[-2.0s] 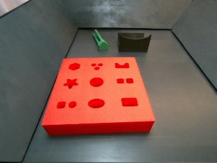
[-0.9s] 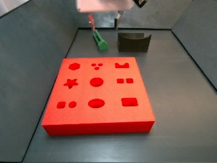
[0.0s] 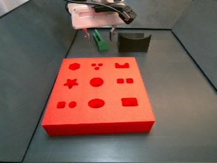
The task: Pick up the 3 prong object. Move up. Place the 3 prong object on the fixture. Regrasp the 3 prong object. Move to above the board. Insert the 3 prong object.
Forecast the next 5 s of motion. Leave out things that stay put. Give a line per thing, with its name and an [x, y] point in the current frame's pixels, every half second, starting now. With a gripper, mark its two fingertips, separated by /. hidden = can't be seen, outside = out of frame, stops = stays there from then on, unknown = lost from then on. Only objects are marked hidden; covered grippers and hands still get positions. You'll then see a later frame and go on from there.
green three-prong peg: [100, 41] [100, 41] [100, 41] [100, 41] [99, 41] [97, 39] [98, 29] [98, 20] [98, 11] [99, 2] [106, 1]
gripper: [111, 41]/[92, 44] [113, 42]/[94, 45] [112, 45]/[93, 47] [107, 48]/[98, 49] [105, 48]/[97, 49] [104, 47]/[96, 48] [105, 37]/[96, 38] [105, 28]/[96, 29] [105, 17]/[96, 18] [105, 3]/[95, 4] [112, 6]/[103, 6]

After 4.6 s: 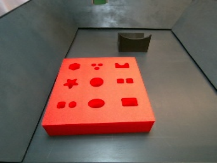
green three-prong peg: [99, 0] [107, 1] [116, 2] [126, 2] [135, 2] [137, 4] [137, 6] [136, 14] [135, 24] [134, 31] [135, 35]
gripper: [106, 3]/[96, 4] [114, 6]/[105, 7] [122, 8]/[113, 9] [131, 9]/[122, 10] [144, 8]/[133, 8] [145, 7]/[134, 8] [145, 7]/[134, 7] [146, 7]/[134, 7] [143, 24]/[132, 23] [142, 30]/[132, 30] [147, 31]/[127, 31]

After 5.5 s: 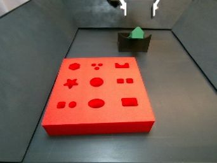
gripper: [152, 18]/[128, 18] outside outside outside outside outside outside outside outside stops

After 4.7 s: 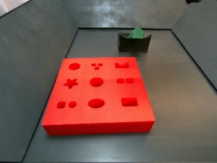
green three-prong peg: [135, 35] [135, 35] [135, 35] [135, 35] [135, 35] [135, 35] [136, 33] [138, 30] [142, 21] [146, 6] [146, 0]
gripper: outside outside outside outside outside [149, 16]/[126, 15] [147, 30]/[126, 30] [141, 38]/[131, 38] [147, 24]/[137, 25] [154, 6]/[143, 7] outside

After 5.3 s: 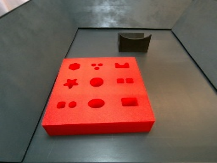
green three-prong peg: hidden hidden hidden [112, 1] [111, 1] [110, 4] [109, 8] [109, 12] [108, 22] [113, 23] [116, 13]
gripper: outside outside outside outside outside outside outside outside [117, 11]/[99, 16] [122, 11]/[106, 17] outside/[109, 0]

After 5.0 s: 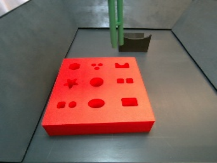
green three-prong peg: [116, 13] [109, 19] [102, 23] [97, 25] [96, 29] [96, 32] [96, 36] [97, 37] [97, 36] [96, 37] [95, 38]
gripper: outside/[109, 0] [114, 11]/[103, 15] [108, 15]/[99, 19] [102, 16]/[94, 21] [102, 21]/[93, 26] [102, 25]/[94, 30] [102, 30]/[93, 36] [102, 30]/[94, 35] [102, 29]/[94, 35] [101, 30]/[93, 35] [100, 33]/[92, 38]

